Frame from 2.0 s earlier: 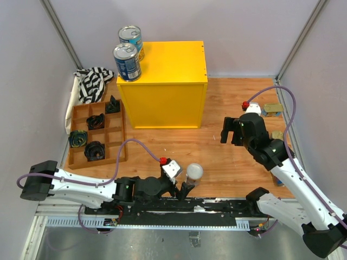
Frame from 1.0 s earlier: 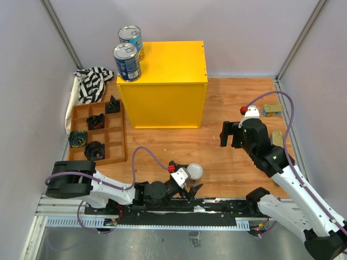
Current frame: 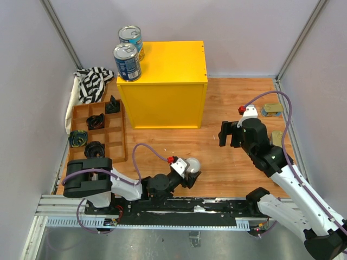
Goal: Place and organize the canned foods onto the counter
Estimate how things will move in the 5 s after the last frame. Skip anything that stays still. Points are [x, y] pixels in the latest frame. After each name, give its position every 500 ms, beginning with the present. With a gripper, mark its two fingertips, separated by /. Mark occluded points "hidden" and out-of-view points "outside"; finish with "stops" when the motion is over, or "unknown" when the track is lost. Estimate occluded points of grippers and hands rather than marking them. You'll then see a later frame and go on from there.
tall orange can with white lid and spoon: [191, 170] [185, 168] [181, 168] [180, 167] [177, 163] [172, 152] [168, 143] [160, 126] [160, 101] [158, 80] [158, 65]
robot's left gripper: [190, 161]/[201, 171] [184, 158]/[195, 168] [178, 159]/[190, 168] [177, 158]/[190, 167] [174, 153]/[188, 162] [167, 141]/[182, 147] [162, 130]/[179, 137] [150, 112]/[170, 117] [151, 89]/[171, 92] [146, 65]/[166, 67] [151, 51]/[170, 52]
robot's right gripper: [220, 134]/[240, 132] [223, 139]/[243, 138] [228, 149]/[248, 150] [227, 151]/[246, 152] [226, 149]/[245, 150] [222, 145]/[242, 146] [219, 147]/[238, 147] stops

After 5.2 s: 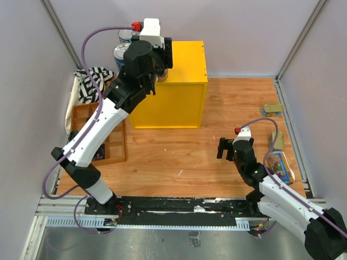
tall orange can with white lid and spoon: [159, 61] [160, 55] [162, 51] [159, 47] [159, 45] stops
robot's left gripper: [149, 47]/[168, 48] [151, 42]/[169, 43] [153, 39]/[171, 40] [150, 37]/[168, 36] [151, 35]/[168, 34] [148, 34]/[166, 32] [148, 33]/[166, 32] [148, 33]/[166, 32] [147, 31]/[167, 28] [146, 29]/[167, 27] [143, 24]/[165, 20]

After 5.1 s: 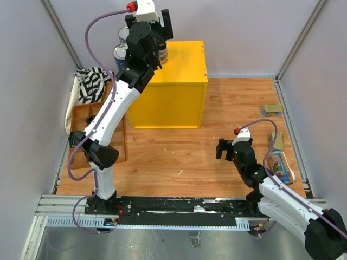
robot's left gripper: [143, 21]/[165, 18] [146, 21]/[170, 19] [171, 79]/[192, 85] [183, 114]/[201, 123] [177, 121]/[193, 128] [176, 131]/[191, 141] [181, 137]/[193, 150] [182, 136]/[193, 150] [180, 135]/[191, 149] [182, 135]/[193, 149] [187, 136]/[198, 151]
robot's right gripper: [218, 146]/[236, 146] [218, 147]/[236, 146] [224, 138]/[244, 139] [246, 138]/[269, 141] [265, 147]/[282, 163] [274, 153]/[277, 174] [274, 155]/[271, 174] [277, 154]/[272, 173] [281, 155]/[275, 173] [284, 157]/[276, 175] [286, 157]/[277, 174]

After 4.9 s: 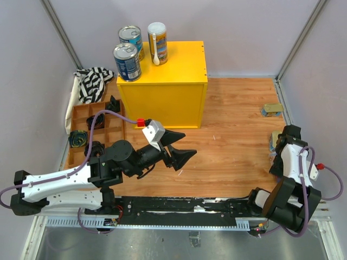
tall yellow and blue can with white lid: [280, 168] [280, 167] [276, 165] [267, 162] [241, 157] [201, 151] [186, 149] [176, 152] [171, 159] [171, 161] [171, 157]
robot's left gripper: [185, 135]/[196, 150] [189, 136]/[200, 150] [186, 135]/[197, 149] [179, 134]/[189, 147] [174, 135]/[184, 149] [166, 140]/[175, 152] [156, 139]/[164, 150] [154, 134]/[163, 145] [158, 134]/[168, 146] stops
robot's right gripper: [286, 158]/[277, 175] [284, 156]/[277, 173] [277, 156]/[273, 173] [263, 154]/[264, 169] [241, 151]/[247, 164] [198, 147]/[207, 157] [181, 144]/[187, 155] [171, 143]/[175, 155] [167, 147]/[171, 160] [171, 152]/[177, 166] [171, 141]/[176, 160]

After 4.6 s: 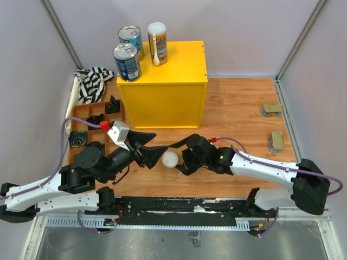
tall yellow and blue can with white lid: [171, 161] [171, 155] [170, 148] [170, 148] [170, 148] [170, 148] [171, 148] [172, 147] [174, 130] [178, 101] [168, 74]
robot's left gripper: [157, 135]/[168, 146] [158, 135]/[170, 146] [158, 141]/[171, 150] [159, 146]/[173, 154] [161, 148]/[176, 156] [162, 140]/[177, 148] [167, 138]/[180, 145] [168, 137]/[180, 144] [169, 124]/[182, 132] [173, 83]/[190, 92] [165, 54]/[184, 61]
robot's right gripper: [169, 146]/[176, 165] [172, 139]/[177, 159] [190, 132]/[202, 147] [211, 127]/[231, 135] [214, 126]/[235, 131] [213, 126]/[234, 130] [215, 124]/[236, 128] [215, 124]/[236, 128] [218, 126]/[239, 130] [221, 129]/[242, 133] [221, 127]/[243, 131]

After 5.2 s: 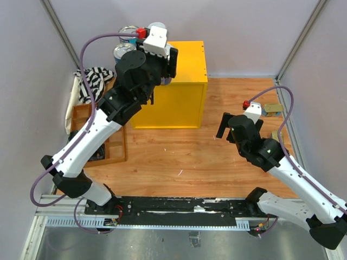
tall yellow and blue can with white lid: [164, 64] [158, 59] stops
robot's left gripper: [157, 48]/[176, 54] [150, 44]/[168, 48] [148, 43]/[165, 45] [150, 38]/[167, 40] [150, 40]/[166, 42] [149, 41]/[166, 44] [149, 42]/[166, 44] [148, 42]/[168, 44] [142, 37]/[166, 39] [142, 37]/[168, 41] [169, 82]/[192, 92]
robot's right gripper: [221, 126]/[243, 130] [221, 125]/[243, 129] [221, 126]/[242, 129] [223, 125]/[244, 129] [224, 124]/[246, 128] [223, 124]/[245, 128] [223, 125]/[245, 128] [223, 125]/[245, 128] [224, 125]/[245, 129] [232, 125]/[253, 131] [258, 128]/[277, 139]

